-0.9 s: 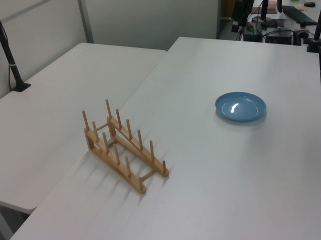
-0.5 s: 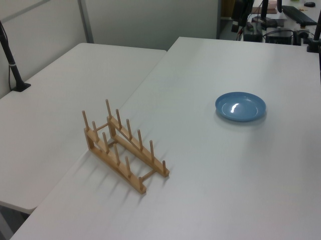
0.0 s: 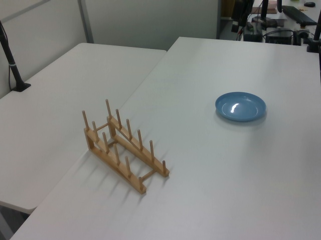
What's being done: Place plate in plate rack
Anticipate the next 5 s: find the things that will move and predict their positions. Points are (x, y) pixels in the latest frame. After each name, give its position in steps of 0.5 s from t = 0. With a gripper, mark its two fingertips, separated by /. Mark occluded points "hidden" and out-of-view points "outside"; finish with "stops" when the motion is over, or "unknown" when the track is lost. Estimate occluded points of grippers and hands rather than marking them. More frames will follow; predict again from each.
blue plate: (241, 106) (241, 106) (241, 106) (241, 106) (241, 106) (241, 106) (230, 106) (219, 106) (206, 92) (179, 70) (149, 58)
gripper: (242, 27)/(234, 32) (243, 28)/(235, 33) (246, 31)/(246, 40) (242, 49)/(242, 60) (235, 73)/(233, 83) (232, 86)/(229, 95) (229, 95)/(229, 97) (224, 95)/(224, 96) (215, 76)/(215, 77) (193, 56)/(192, 56) (160, 38)/(160, 38)

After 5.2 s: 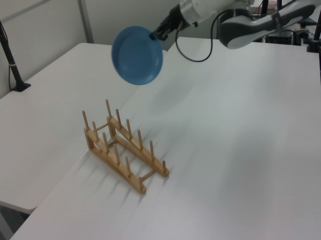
blue plate: (137, 56) (111, 57) (100, 76) (97, 86) (101, 89) (112, 96) (103, 100) (99, 103) stops
gripper: (151, 36)/(151, 37) (127, 34)/(126, 35) (114, 56)/(114, 57) (111, 60)/(110, 61) (111, 64)/(110, 65) (112, 62)/(108, 73) (114, 58)/(108, 75) (116, 57)/(105, 80) (119, 33)/(102, 49) (159, 20)/(139, 24) (223, 20)/(205, 25)

